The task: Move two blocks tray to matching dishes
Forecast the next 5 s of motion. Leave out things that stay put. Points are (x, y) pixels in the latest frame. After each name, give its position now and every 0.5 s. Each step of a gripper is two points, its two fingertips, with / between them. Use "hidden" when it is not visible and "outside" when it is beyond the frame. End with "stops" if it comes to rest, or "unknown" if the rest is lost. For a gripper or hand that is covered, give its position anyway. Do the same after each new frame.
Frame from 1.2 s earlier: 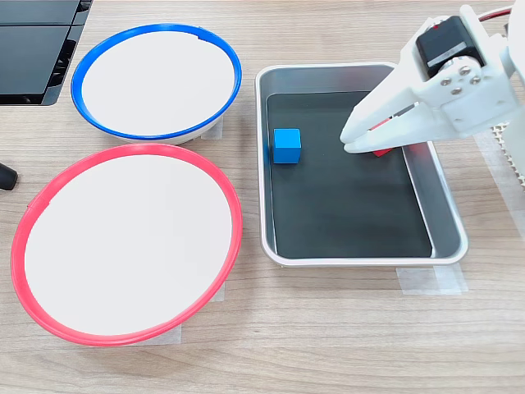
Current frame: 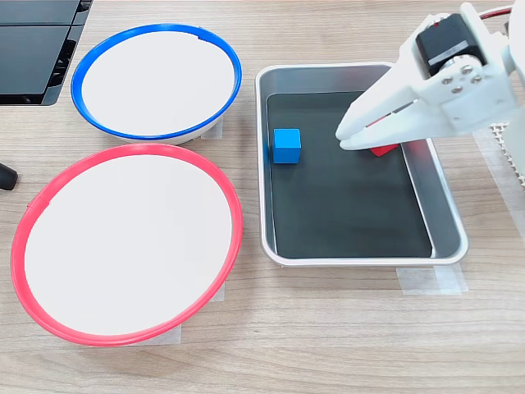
red cube: (382, 136) (382, 136) (378, 134) (288, 146) (154, 230) (121, 276) stops
blue cube: (286, 146) (286, 146) (286, 146) (286, 146) hidden (286, 146) (286, 146) (278, 136) (204, 74) (167, 89) (172, 111)
white robot gripper: (337, 136)/(341, 146) (335, 71)/(347, 92) (369, 105)/(388, 141) (283, 138)/(289, 163) (195, 181)/(196, 200) (249, 144)/(250, 158) (293, 118)/(293, 148) (283, 119)/(282, 152) (203, 66)/(198, 84) (147, 45)/(143, 60) (238, 35)/(236, 48)

